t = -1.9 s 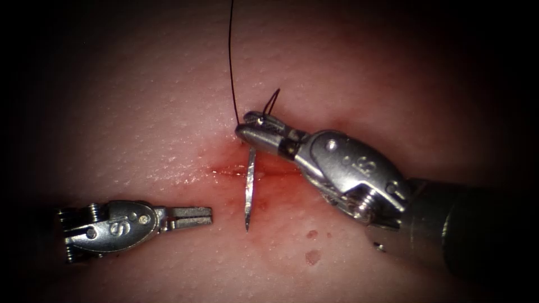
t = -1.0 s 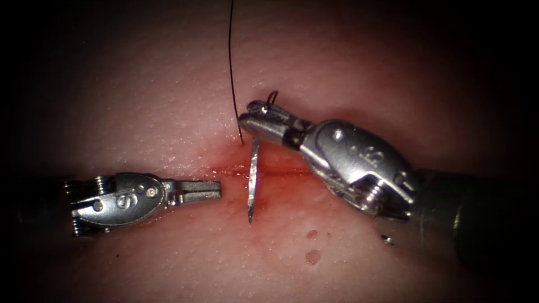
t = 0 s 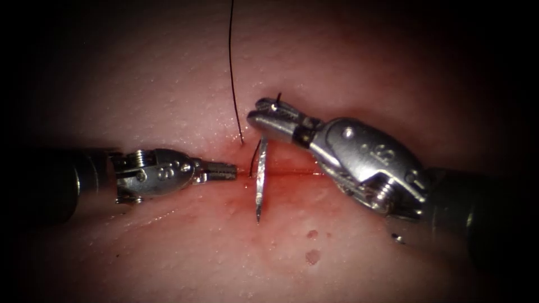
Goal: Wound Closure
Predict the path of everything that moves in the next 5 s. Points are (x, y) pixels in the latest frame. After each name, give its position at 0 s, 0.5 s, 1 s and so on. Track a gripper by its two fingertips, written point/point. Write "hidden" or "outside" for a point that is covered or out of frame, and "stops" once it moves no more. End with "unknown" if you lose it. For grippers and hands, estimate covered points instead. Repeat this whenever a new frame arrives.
curved suture needle: (262, 164) (273, 151) (277, 147) (271, 151) (262, 152) (253, 150) (243, 148) (239, 156) (235, 166) (235, 173) (241, 173)
black suture thread: (237, 109) (237, 106) (236, 104) (229, 105) (223, 105) (220, 104) (217, 104) (216, 105) (215, 107) (222, 108) (225, 109)
left gripper: (237, 169)/(237, 177) (247, 174)/(247, 180) (252, 177)/(251, 182) (247, 175)/(243, 186) (241, 171)/(236, 189) (237, 170)/(232, 189) (232, 168)/(227, 190) (227, 167)/(223, 192) (222, 166)/(218, 194) (199, 169)/(202, 198) (197, 185)/(199, 201)
right gripper: (248, 118)/(256, 104) (260, 106)/(269, 94) (264, 103)/(273, 90) (257, 107)/(265, 94) (246, 110)/(255, 96) (237, 110)/(246, 96) (228, 111)/(237, 97) (221, 121)/(230, 108) (216, 134)/(224, 121) (213, 141)/(221, 129) (220, 141)/(229, 130)

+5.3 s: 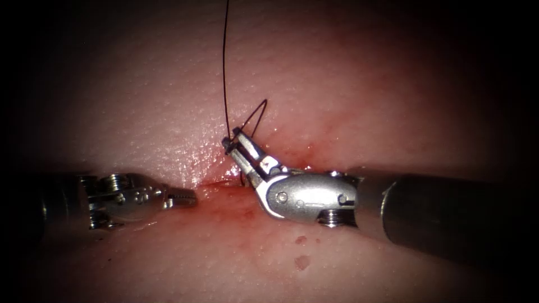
curved suture needle: (244, 173) (247, 175) (247, 175) (247, 176) (246, 177) (247, 179) stops
left gripper: (196, 194)/(197, 203) (214, 218)/(215, 227) (226, 230)/(227, 240) (238, 240)/(239, 249) (242, 240)/(243, 249) (244, 238)/(245, 247) (244, 238)/(245, 247) stops
right gripper: (224, 141)/(234, 130) (227, 141)/(238, 130) (226, 140)/(238, 130) (225, 139)/(237, 129) (226, 141)/(238, 133) (228, 143)/(239, 136) (234, 144)/(245, 137) (237, 149)/(246, 140) (226, 165)/(242, 140) (228, 179)/(243, 141) (236, 180)/(246, 138)

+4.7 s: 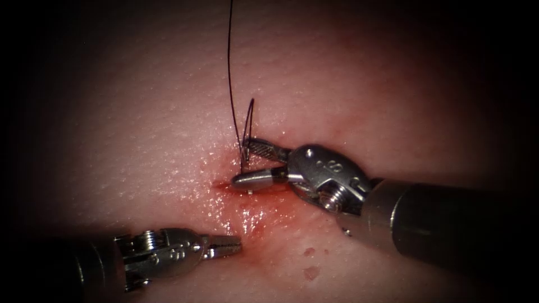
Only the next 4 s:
left gripper: (241, 240)/(242, 250) (240, 240)/(241, 250) (240, 240)/(241, 250) (240, 240)/(241, 250) (239, 241)/(240, 251) (239, 241)/(239, 251) (236, 243)/(236, 253) (230, 247)/(230, 257) (230, 247)/(231, 256)
right gripper: (232, 181)/(244, 142) (239, 180)/(247, 136) (239, 179)/(244, 131) (226, 174)/(231, 128) (224, 154)/(226, 134) (229, 142)/(233, 127) (229, 148)/(234, 133) (222, 152)/(228, 138) (220, 146)/(227, 133)

